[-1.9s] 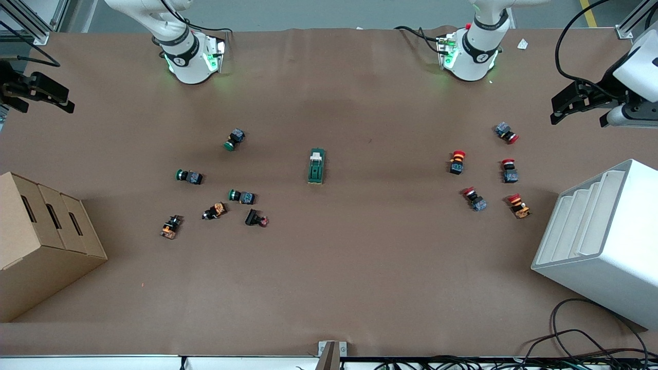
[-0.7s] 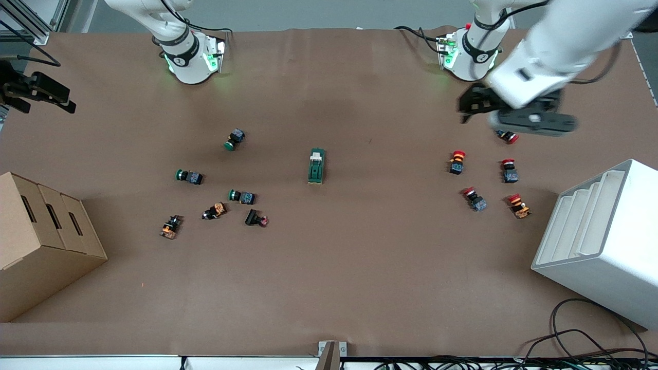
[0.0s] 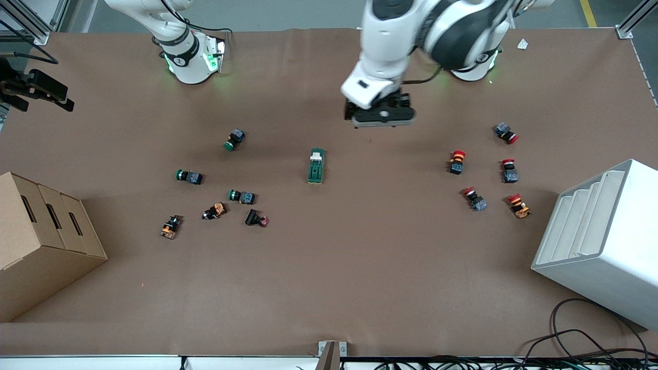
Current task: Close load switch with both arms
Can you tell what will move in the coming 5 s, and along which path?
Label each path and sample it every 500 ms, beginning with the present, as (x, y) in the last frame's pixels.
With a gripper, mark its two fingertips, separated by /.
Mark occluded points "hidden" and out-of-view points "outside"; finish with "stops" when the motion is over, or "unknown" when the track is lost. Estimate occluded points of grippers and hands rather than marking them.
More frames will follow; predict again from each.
robot's left gripper: (356, 127)/(391, 125) (321, 132)/(349, 126) (306, 133)/(331, 128) (302, 138)/(327, 137) (306, 148)/(329, 150) (306, 149)/(330, 151) (307, 145)/(331, 147) (307, 146)/(331, 148) stops
robot's right gripper: (29, 108)/(71, 107) (30, 111)/(72, 111) (20, 117)/(62, 118) (73, 130)/(110, 134) (167, 158)/(195, 169) (234, 158)/(257, 173) (287, 154)/(309, 167) (305, 154)/(326, 165) (314, 148)/(334, 158) (315, 149)/(334, 160) (319, 152)/(338, 163)

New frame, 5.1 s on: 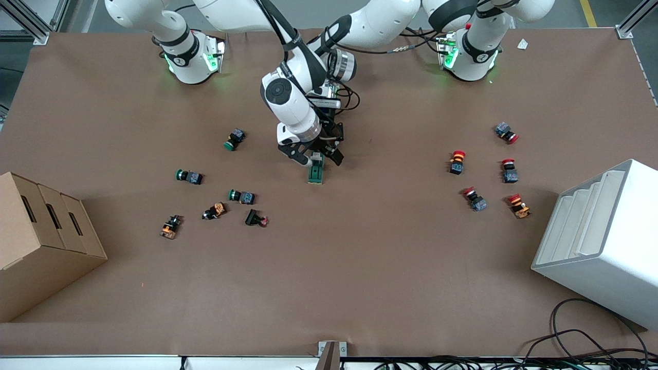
white-handled load switch lever: (316, 158) (315, 163) (315, 167) (315, 173) stops
robot's left gripper: (308, 151)/(332, 153) (308, 151)/(332, 153) (308, 151)/(332, 153) (308, 151)/(332, 153) (308, 151)/(332, 153) (307, 151)/(332, 153) (308, 151)/(332, 153) (302, 141)/(327, 141) (294, 141)/(320, 136) (307, 163)/(336, 153) (353, 178)/(388, 166)
robot's right gripper: (320, 152)/(339, 163) (320, 161)/(338, 173) (318, 165)/(336, 178) (314, 170)/(333, 182) (313, 177)/(332, 189) (312, 185)/(332, 197) (271, 202)/(294, 213) (205, 199)/(233, 206) (130, 181)/(164, 183) (56, 165)/(94, 167) (41, 161)/(81, 162)

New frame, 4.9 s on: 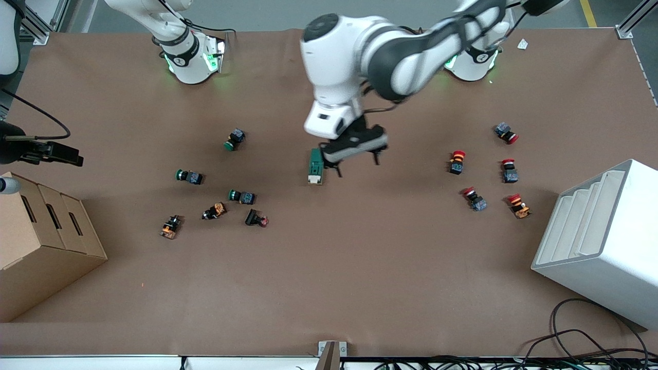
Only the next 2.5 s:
robot's left gripper: (344, 176)/(378, 165) (432, 186)/(472, 174) (533, 159)/(575, 156) (539, 121)/(583, 119) (548, 117)/(592, 116) (551, 115)/(597, 117)
robot's right gripper: (40, 160)/(80, 162) (46, 158)/(85, 159) (38, 131)/(78, 132) (28, 105)/(70, 106) stops

